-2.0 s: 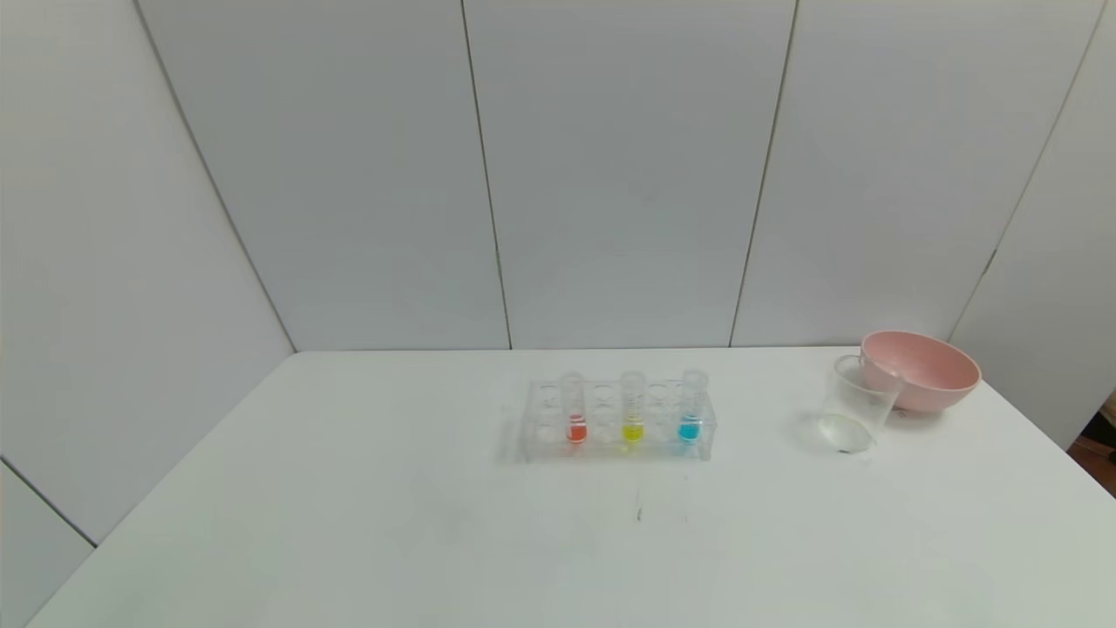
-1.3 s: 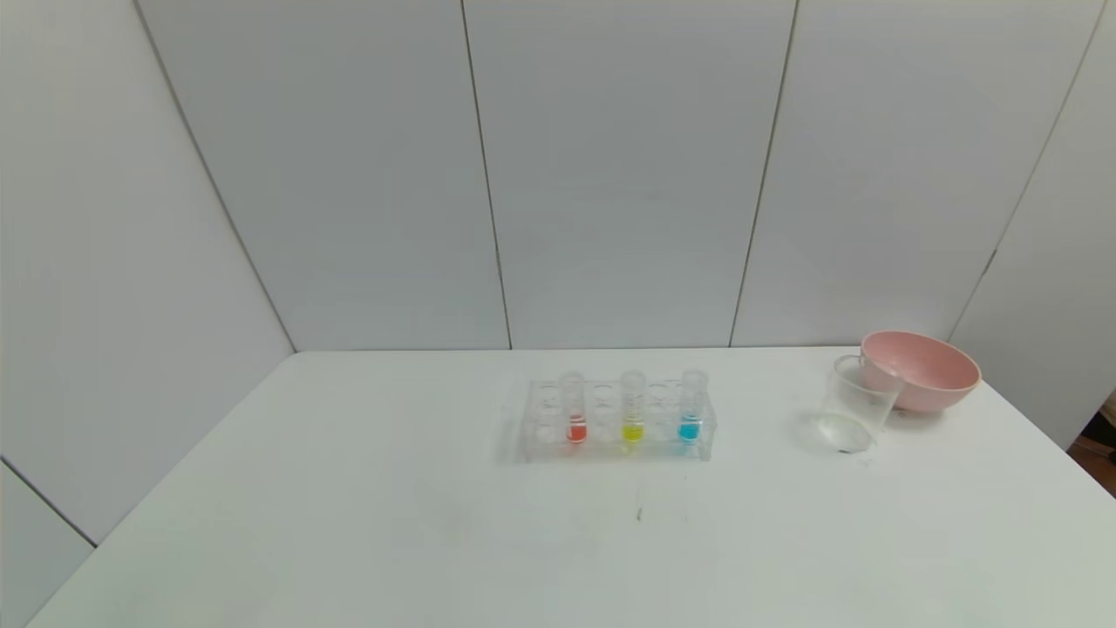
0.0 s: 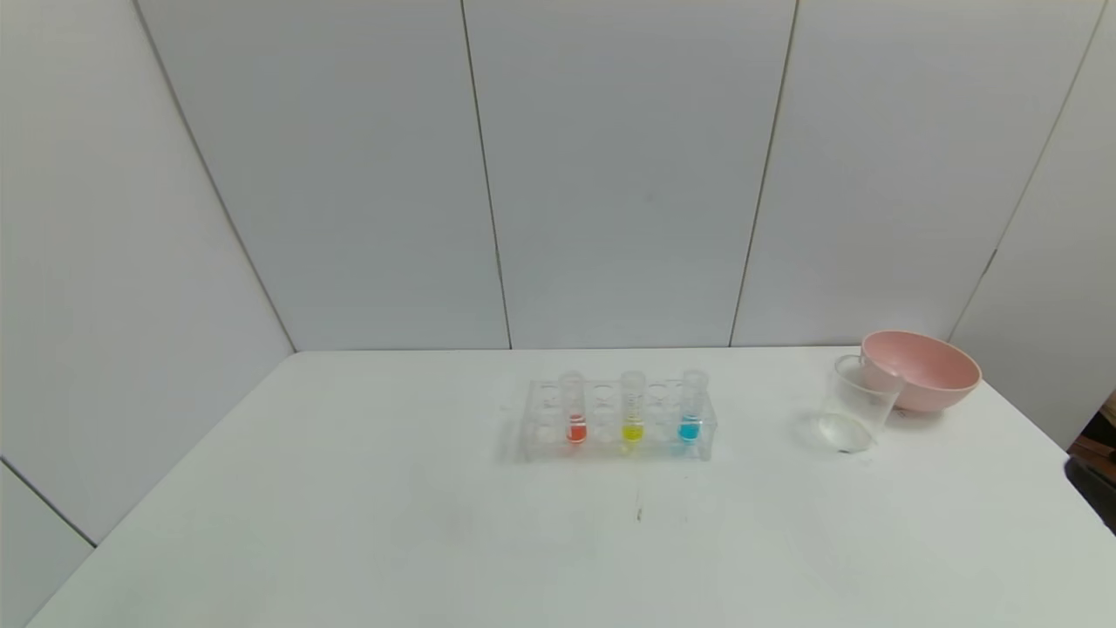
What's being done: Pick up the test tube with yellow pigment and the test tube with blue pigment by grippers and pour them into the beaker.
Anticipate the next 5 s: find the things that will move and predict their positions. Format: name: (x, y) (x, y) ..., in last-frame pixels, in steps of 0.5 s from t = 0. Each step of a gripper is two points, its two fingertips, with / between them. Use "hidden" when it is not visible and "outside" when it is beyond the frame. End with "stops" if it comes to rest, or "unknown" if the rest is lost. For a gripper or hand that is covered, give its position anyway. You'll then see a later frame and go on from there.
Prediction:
robot's right gripper: (1083, 475)/outside (881, 419)/(986, 412) (708, 455)/(818, 442) (626, 484)/(727, 474) (599, 478)/(695, 466) (584, 437)/(675, 429) (591, 417)/(675, 413) (588, 400)/(667, 396) (589, 393)/(665, 390) stops

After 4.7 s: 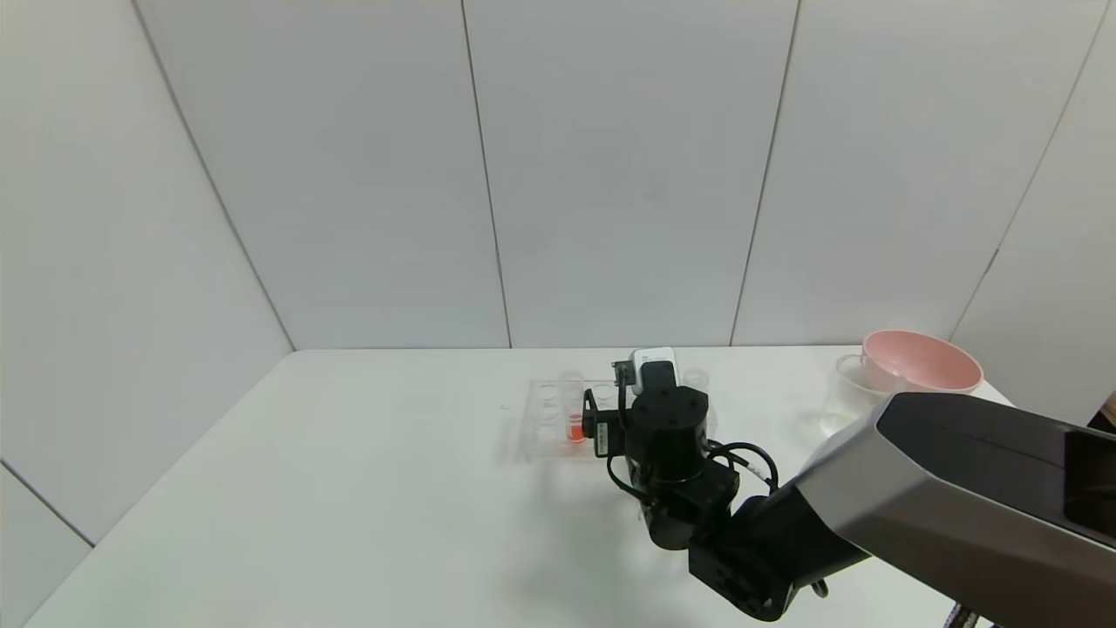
test tube with yellow pigment: hidden hidden hidden hidden hidden hidden hidden (683, 368) (793, 363) (869, 352) (910, 334)
robot's right gripper: (593, 391)/(667, 386) (596, 393)/(669, 387) (624, 394)/(651, 391) (629, 393)/(648, 392) (632, 371)/(653, 368) (636, 337)/(658, 334) (631, 334)/(654, 330) (648, 374)/(666, 363) (783, 360)/(791, 348) (861, 350)/(865, 338) (900, 322)/(904, 310)

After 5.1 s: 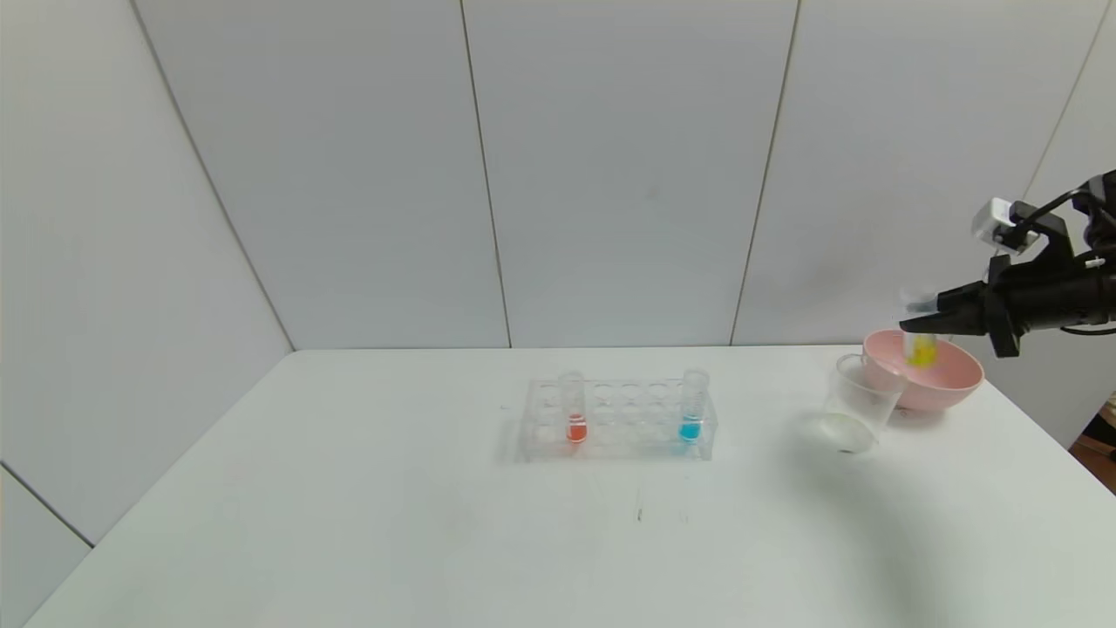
test tube with yellow pigment: (919, 328) (930, 334) (941, 342) (944, 346) (950, 345) (959, 343) (956, 351) (949, 353) stops
robot's right gripper: (911, 326)/(915, 313) (927, 334)/(930, 319) (927, 348)/(930, 333) (928, 354)/(931, 338) (931, 352)/(933, 335) (941, 355)/(941, 337) (945, 367)/(943, 348) (932, 366)/(929, 347) (938, 367)/(935, 347) stops

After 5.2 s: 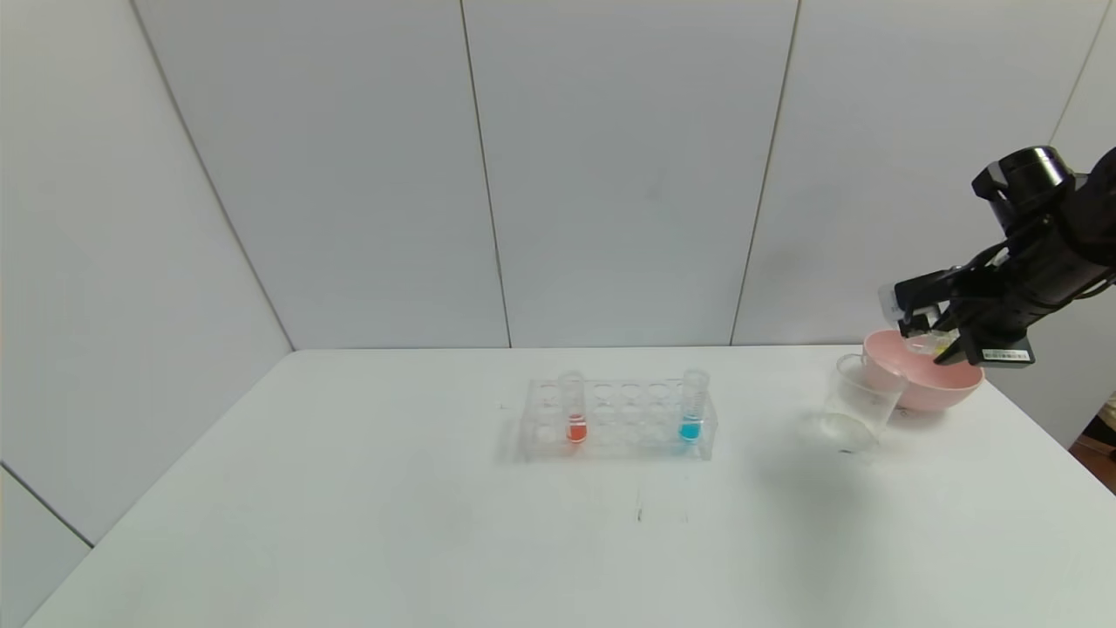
test tube with yellow pigment: (949, 345) (946, 342) (944, 338) (941, 334) (940, 331) (939, 327) (939, 322) (938, 318) (912, 317) (869, 300) (901, 279)
robot's right gripper: (943, 364)/(938, 344) (948, 361)/(942, 341) (948, 359)/(941, 339) (946, 355)/(939, 335) (947, 355)/(939, 335) (951, 347)/(943, 328) (958, 339)/(948, 319) (949, 336)/(940, 316) (909, 332)/(909, 312) (847, 296)/(853, 283) (886, 272)/(895, 265)

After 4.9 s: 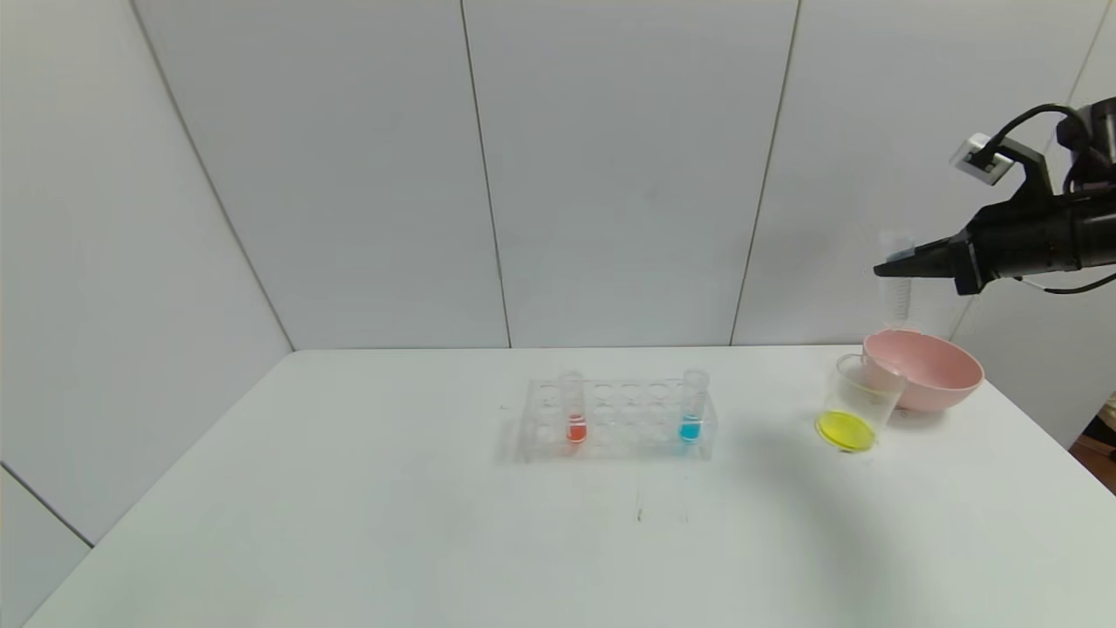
test tube with yellow pigment: (896, 277) (929, 289) (961, 301) (982, 315) (955, 337) (928, 359) (909, 375) stops
robot's right gripper: (881, 274)/(889, 267) (929, 248)/(942, 244) (1006, 308)/(1021, 307) (970, 299)/(986, 299) (932, 304)/(946, 304) (910, 312)/(942, 312) (890, 302)/(936, 301) (832, 260)/(894, 267) (774, 300)/(842, 303) (739, 362)/(817, 361) (683, 412)/(767, 407)

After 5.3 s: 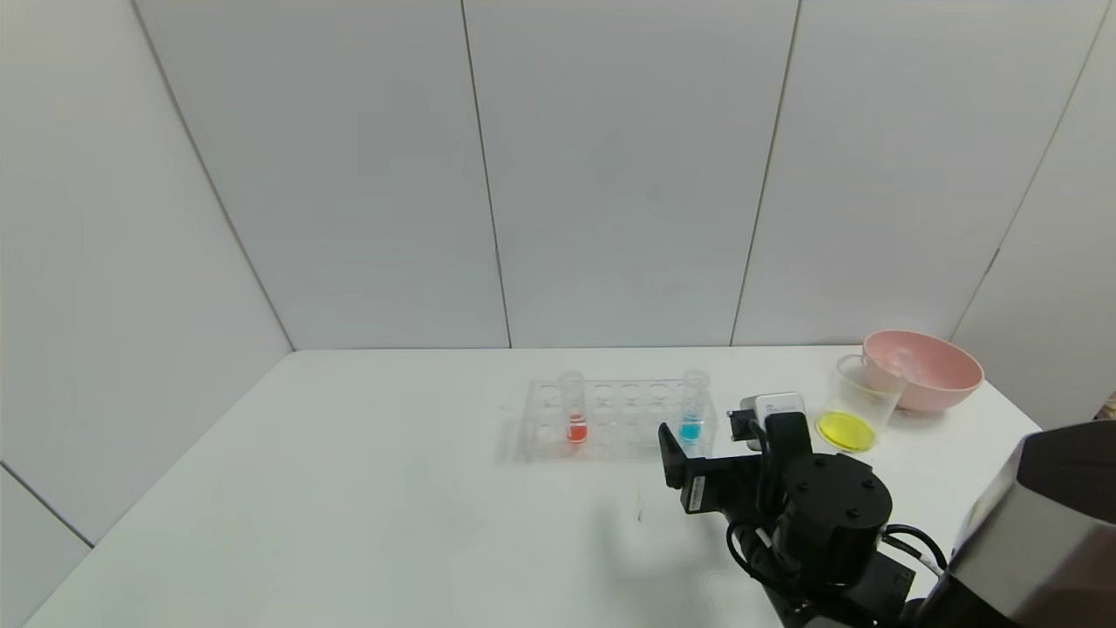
test tube with blue pigment: (692, 408) (692, 408) (692, 408) (692, 408) (692, 408) (695, 398) (701, 373) (711, 359) (766, 368) (854, 389) (909, 401)
robot's right gripper: (669, 426)/(752, 421) (667, 416)/(746, 412) (665, 394)/(738, 390) (665, 368)/(735, 367) (684, 370)/(717, 370) (690, 365)/(711, 365) (696, 329)/(719, 328) (698, 323)/(721, 322) (730, 324)/(750, 320) (829, 354)/(843, 347) (891, 376)/(903, 367)

